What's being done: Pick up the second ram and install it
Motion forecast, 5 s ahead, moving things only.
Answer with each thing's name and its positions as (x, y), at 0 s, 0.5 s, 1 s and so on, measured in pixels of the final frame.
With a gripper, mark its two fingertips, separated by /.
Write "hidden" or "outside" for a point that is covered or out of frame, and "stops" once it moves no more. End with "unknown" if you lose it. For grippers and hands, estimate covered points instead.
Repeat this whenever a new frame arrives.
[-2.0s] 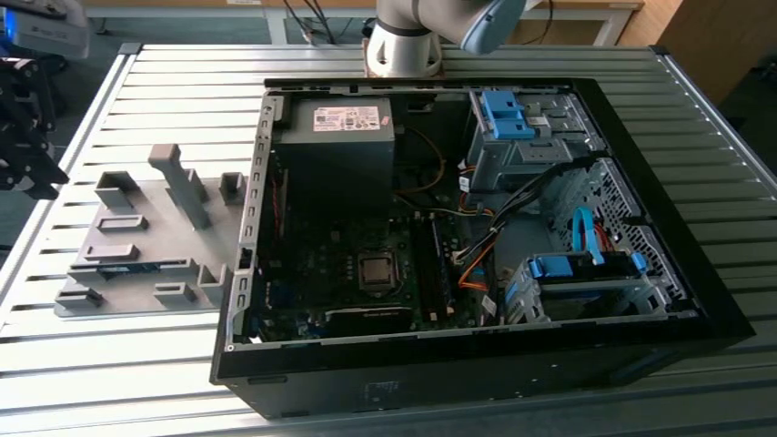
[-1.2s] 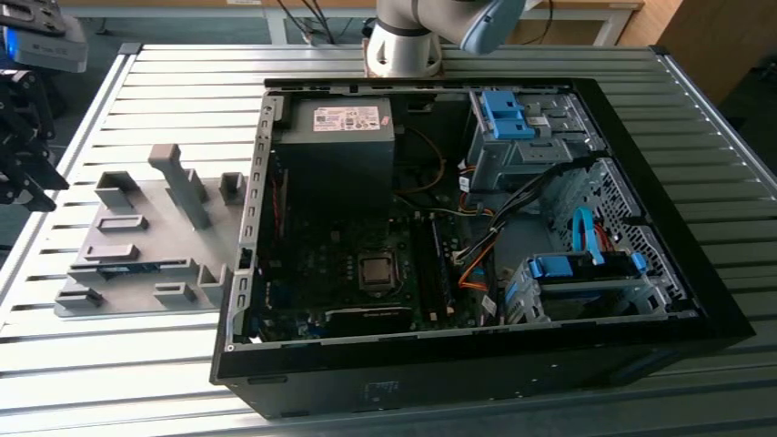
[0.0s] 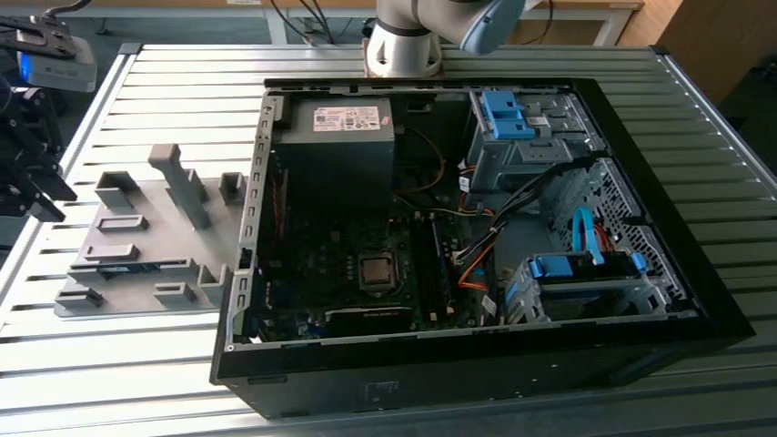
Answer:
gripper: (71, 211)/(61, 230) (71, 209)/(60, 232) (77, 209)/(61, 239) (81, 214)/(66, 244) (84, 217)/(70, 247) (85, 218)/(71, 248) (85, 218)/(71, 248) (85, 218)/(71, 248) (88, 222)/(75, 251) (92, 226)/(80, 256) (96, 231)/(85, 260)

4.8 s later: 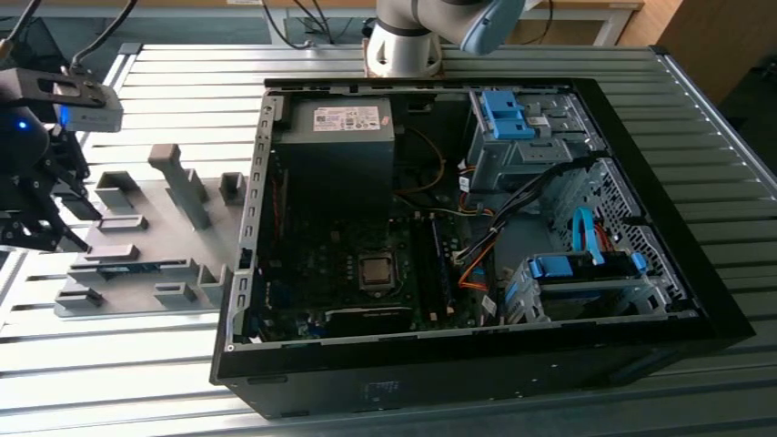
gripper: (95, 229)/(83, 258) (98, 233)/(87, 262) (99, 233)/(88, 262) (104, 237)/(93, 266) (108, 242)/(98, 269) (111, 249)/(104, 270) (115, 253)/(108, 274) (119, 256)/(111, 277) (119, 256)/(112, 277) (122, 260)/(116, 281) (126, 263)/(120, 284)

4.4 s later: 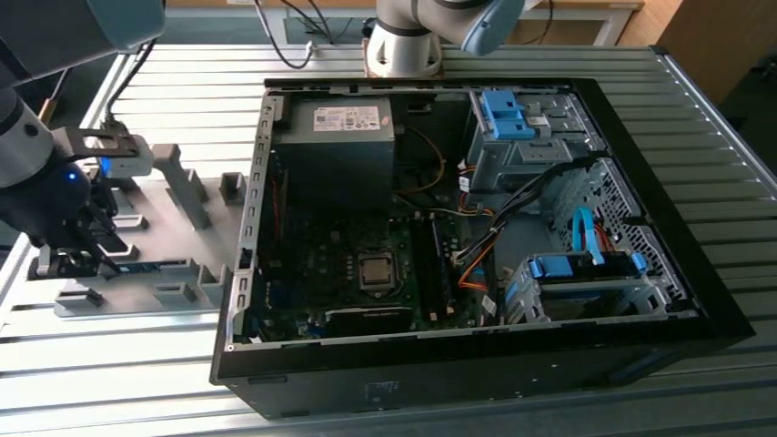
gripper: (121, 259)/(115, 280) (125, 262)/(119, 283) (127, 264)/(121, 285) (129, 263)/(123, 283) (131, 265)/(125, 285) (131, 269)/(128, 283) (132, 269)/(128, 283) (131, 272)/(129, 280) stops

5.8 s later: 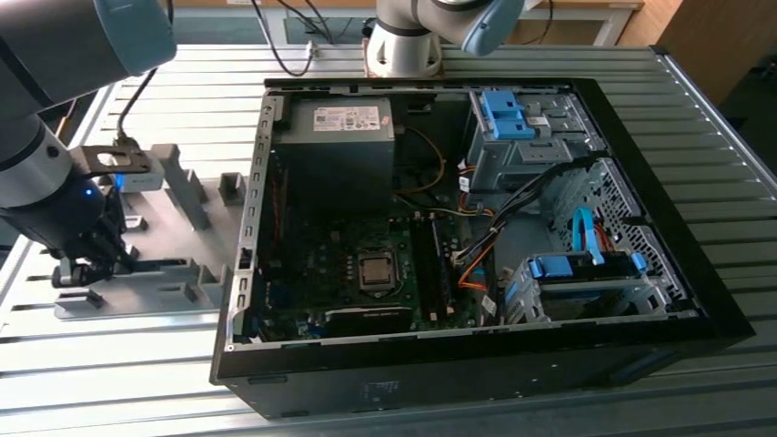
green RAM stick: (130, 268) (126, 265) (123, 261) (120, 256) stops
gripper: (129, 274)/(128, 277) (126, 271)/(125, 274) (121, 267)/(121, 270) (118, 264)/(117, 267) (118, 264)/(117, 266) (118, 263)/(117, 266) stops

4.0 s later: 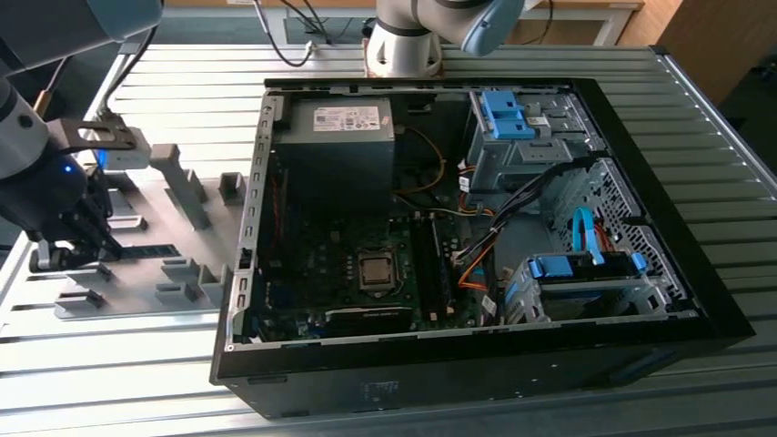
green RAM stick: (118, 255) (117, 254) (116, 253) (115, 252) (114, 251) (113, 249) (112, 248) (111, 247) (109, 244) stops
gripper: (116, 262)/(115, 265) (115, 261)/(115, 264) (113, 259)/(113, 262) (113, 259)/(112, 262) (112, 258)/(112, 261) (110, 256)/(109, 259) (109, 255)/(108, 258) (108, 254)/(107, 257) stops

